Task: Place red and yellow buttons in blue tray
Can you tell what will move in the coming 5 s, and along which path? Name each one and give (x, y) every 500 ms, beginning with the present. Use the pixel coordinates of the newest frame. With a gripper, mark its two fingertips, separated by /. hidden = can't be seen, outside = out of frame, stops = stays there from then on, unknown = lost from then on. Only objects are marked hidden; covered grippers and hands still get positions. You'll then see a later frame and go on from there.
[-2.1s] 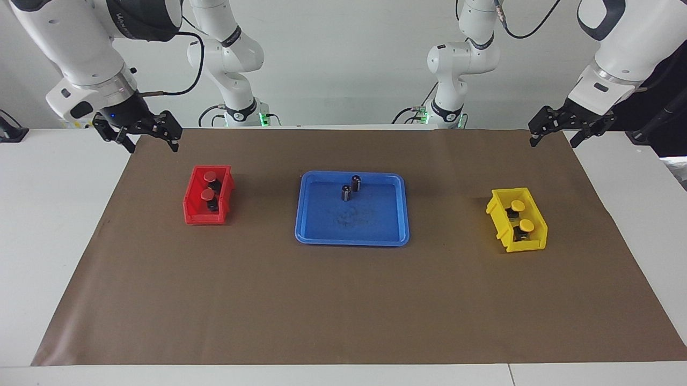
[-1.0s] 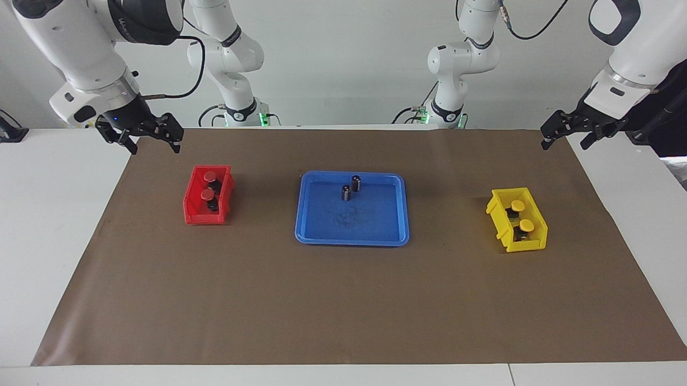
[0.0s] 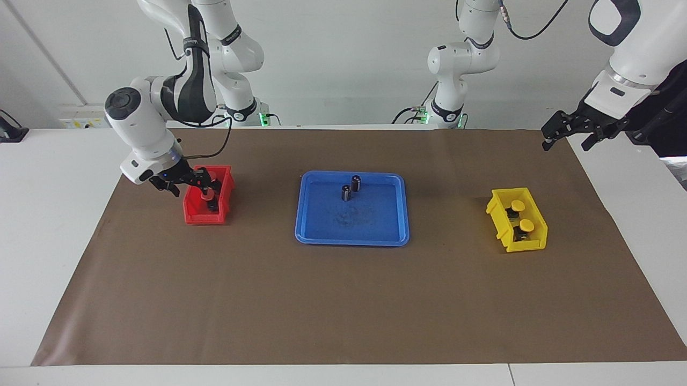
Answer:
red push button: (210, 199) (210, 199) (210, 199) (210, 199) (210, 199) (208, 197) (207, 190) (255, 198) (332, 217) (342, 217) (342, 216)
robot's left gripper: (548, 147)/(585, 147) (547, 148)/(584, 148) (546, 147)/(583, 147) (541, 146)/(579, 148) (538, 147)/(576, 150) (538, 148)/(576, 150) (536, 149)/(574, 151) (536, 148)/(573, 150) (535, 148)/(573, 151) (536, 157)/(573, 158) (527, 204)/(554, 205)
robot's right gripper: (178, 194)/(204, 193) (187, 197)/(211, 195) (189, 199)/(212, 196) (195, 200)/(218, 196) (195, 201)/(216, 197) (200, 201)/(215, 198) (190, 191)/(204, 188) (248, 197)/(263, 196) (328, 222)/(342, 222) (334, 219)/(347, 219) (319, 215)/(342, 216)

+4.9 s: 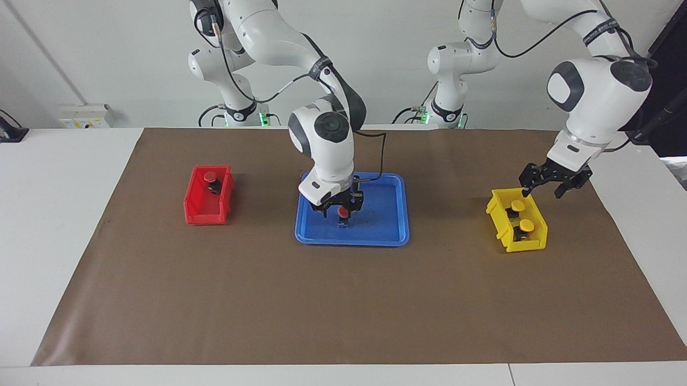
red push button: (213, 182) (213, 182) (213, 182) (213, 182) (213, 182) (212, 182) (210, 181) (203, 175) (228, 184) (245, 192) (257, 197)
yellow push button: (523, 229) (523, 229) (523, 229) (524, 229) (541, 222) (532, 212) (399, 198) (383, 216) (374, 217) (369, 217) (368, 217)
robot's left gripper: (526, 195)/(558, 196) (525, 224)/(545, 224) (519, 227)/(538, 227) (522, 228)/(536, 228) (544, 217)/(558, 217) (534, 208)/(549, 207) (395, 193)/(410, 193) (377, 213)/(391, 213) (365, 213)/(379, 213) (362, 215)/(375, 216) (363, 206)/(390, 207)
robot's right gripper: (326, 216)/(347, 216) (226, 192)/(252, 190) (188, 167)/(209, 165) (199, 181)/(218, 179) (202, 183)/(221, 181) (204, 183)/(221, 180) (204, 182)/(216, 180) (193, 175)/(207, 172) (208, 186)/(222, 183) (248, 197)/(262, 195) (250, 198)/(265, 195)

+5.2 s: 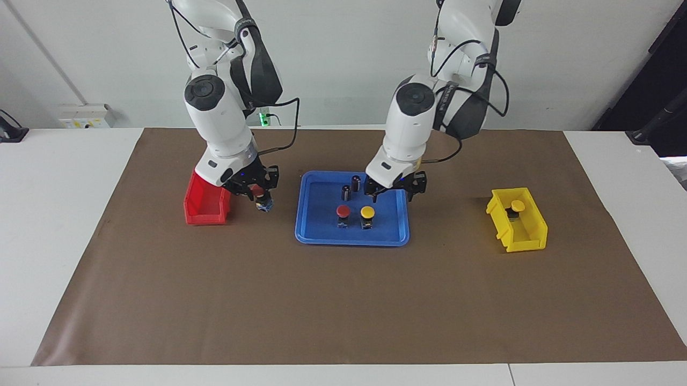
red push button: (261, 199) (312, 205) (317, 212) stops
robot's left gripper: (382, 199)/(414, 198) (482, 174)/(519, 175) (525, 149)/(563, 153) (534, 164)/(572, 167) (523, 193)/(554, 190) (513, 213)/(537, 210) (515, 213)/(537, 211) (510, 212)/(531, 209) (511, 211)/(528, 209) (515, 210)/(527, 209) (527, 197)/(541, 196)
robot's right gripper: (255, 198)/(269, 196) (308, 206)/(322, 203) (308, 215)/(321, 211) (311, 216)/(323, 212) (306, 219)/(327, 211) (280, 210)/(312, 200) (195, 181)/(234, 179) (125, 141)/(163, 144) stops

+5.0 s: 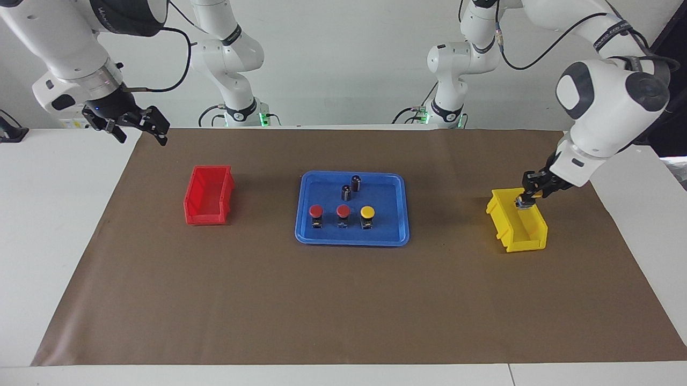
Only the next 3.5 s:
yellow push button: (528, 198) (414, 210) (394, 215) (389, 218) stops
robot's left gripper: (530, 196)/(544, 195) (407, 209)/(421, 208) (388, 217)/(402, 217) (384, 219)/(397, 219) (388, 202)/(419, 201) (455, 178)/(490, 178) (510, 144)/(547, 145) (523, 135)/(561, 135)

